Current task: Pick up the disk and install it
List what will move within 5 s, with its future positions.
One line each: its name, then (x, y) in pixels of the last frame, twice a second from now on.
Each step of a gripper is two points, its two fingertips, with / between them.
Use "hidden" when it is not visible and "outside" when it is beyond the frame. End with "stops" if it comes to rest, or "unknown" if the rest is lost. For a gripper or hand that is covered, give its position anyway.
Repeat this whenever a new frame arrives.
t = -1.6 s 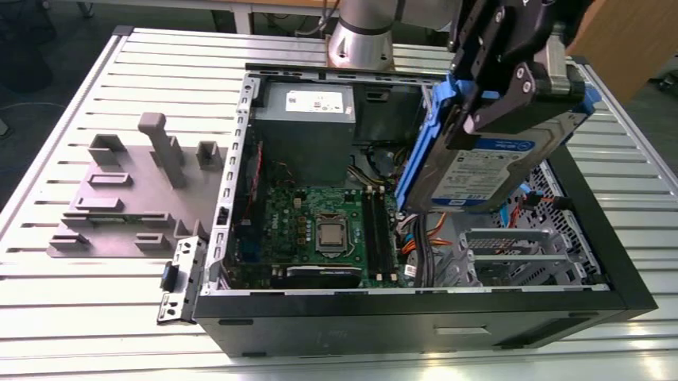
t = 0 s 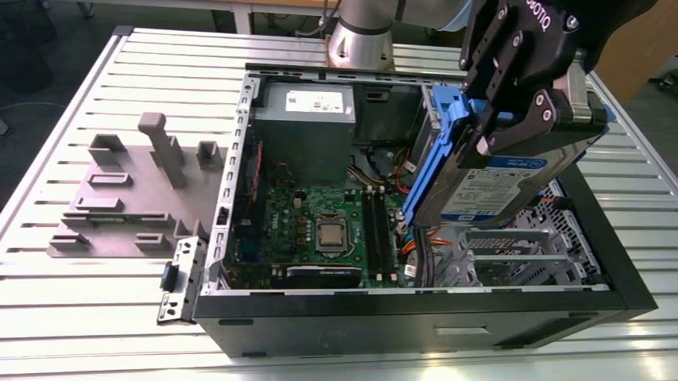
hard disk in blue caddy: (494, 166) (494, 166) (495, 166) (502, 167) (509, 167) (517, 167) (525, 167) (532, 172) (538, 177) (543, 180) (551, 183)
black robot gripper: (471, 165)/(464, 143) (471, 165)/(464, 143) (472, 165)/(465, 143) (479, 166)/(470, 144) (486, 166)/(477, 144) (494, 166)/(485, 144) (502, 167)/(493, 145) (507, 173)/(498, 150) (513, 178)/(503, 156) (518, 182)/(509, 160) (525, 185)/(515, 163)

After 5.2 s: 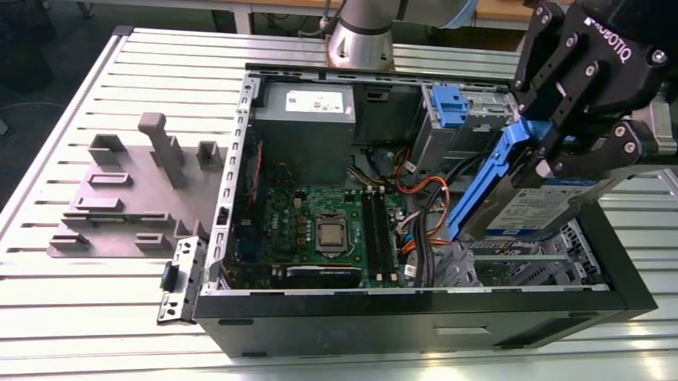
hard disk in blue caddy: (554, 184) (564, 186) (569, 189) (572, 193) (572, 195) (571, 197) (569, 199) (567, 201) (565, 203) stops
black robot gripper: (528, 186)/(518, 164) (540, 189)/(529, 166) (548, 191)/(536, 169) (551, 195)/(539, 173) (551, 198)/(539, 175) (551, 200)/(539, 178) (549, 203)/(538, 181) (548, 206)/(536, 184) (546, 208)/(535, 186) stops

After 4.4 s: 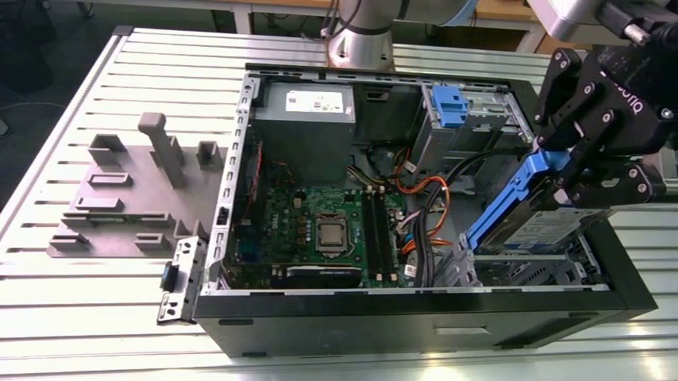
hard disk in blue caddy: (563, 204) (562, 205) (561, 205) (559, 206) (558, 206) (533, 228) (501, 254) stops
black robot gripper: (545, 210)/(534, 188) (543, 211)/(533, 189) (543, 212)/(532, 190) (541, 213)/(532, 191) (541, 214)/(531, 192) (541, 216)/(528, 185) (541, 219)/(525, 176) (538, 224)/(522, 182) (527, 221)/(518, 197) (519, 220)/(515, 208) (513, 222)/(511, 215)

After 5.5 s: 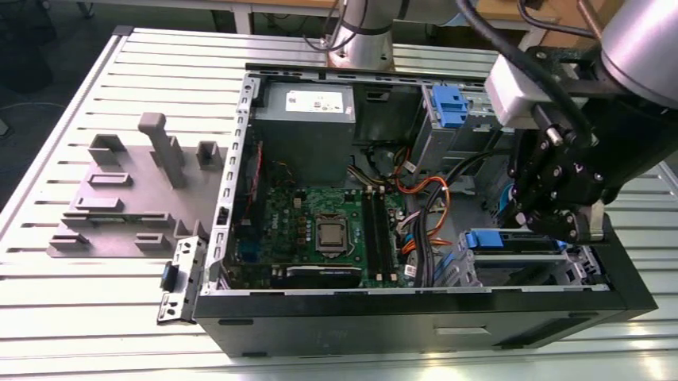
black robot gripper: (507, 228)/(505, 220) (504, 232)/(502, 225) (501, 236)/(499, 228) (497, 239)/(495, 232) (499, 239)/(497, 232) (501, 239)/(499, 232) (504, 239)/(502, 232) (513, 238)/(511, 231) (521, 238)/(519, 230) (527, 236)/(525, 229) (532, 233)/(530, 226)

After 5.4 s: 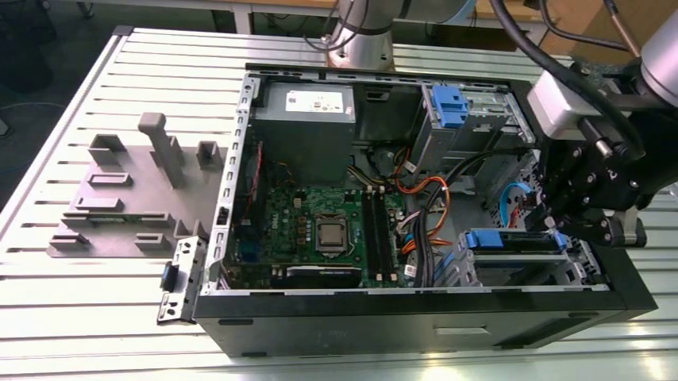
black robot gripper: (536, 231)/(534, 223) (540, 233)/(538, 226) (543, 236)/(541, 228) (547, 239)/(545, 232) (548, 240)/(546, 233) (550, 241)/(548, 234) (550, 241)/(548, 234) (556, 241)/(554, 234) (563, 241)/(561, 234) (572, 240)/(570, 233) (573, 234)/(571, 226)

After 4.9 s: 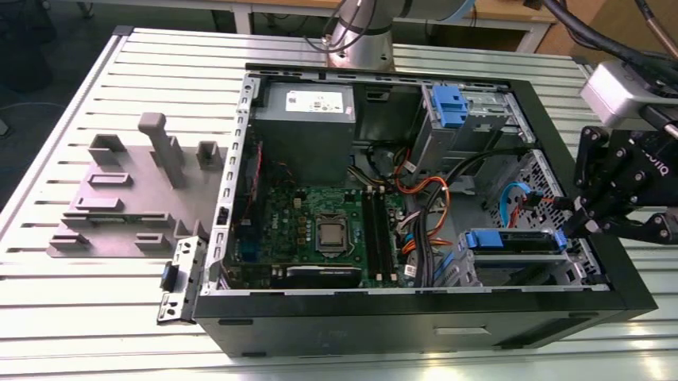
black robot gripper: (574, 236)/(572, 229) (570, 224)/(568, 217) (568, 218)/(566, 211) (566, 214)/(564, 206) (565, 212)/(563, 204) (565, 209)/(563, 202) (563, 204)/(561, 197) (561, 200)/(558, 192) (561, 203)/(556, 191) (564, 206)/(554, 188) (567, 209)/(553, 187)

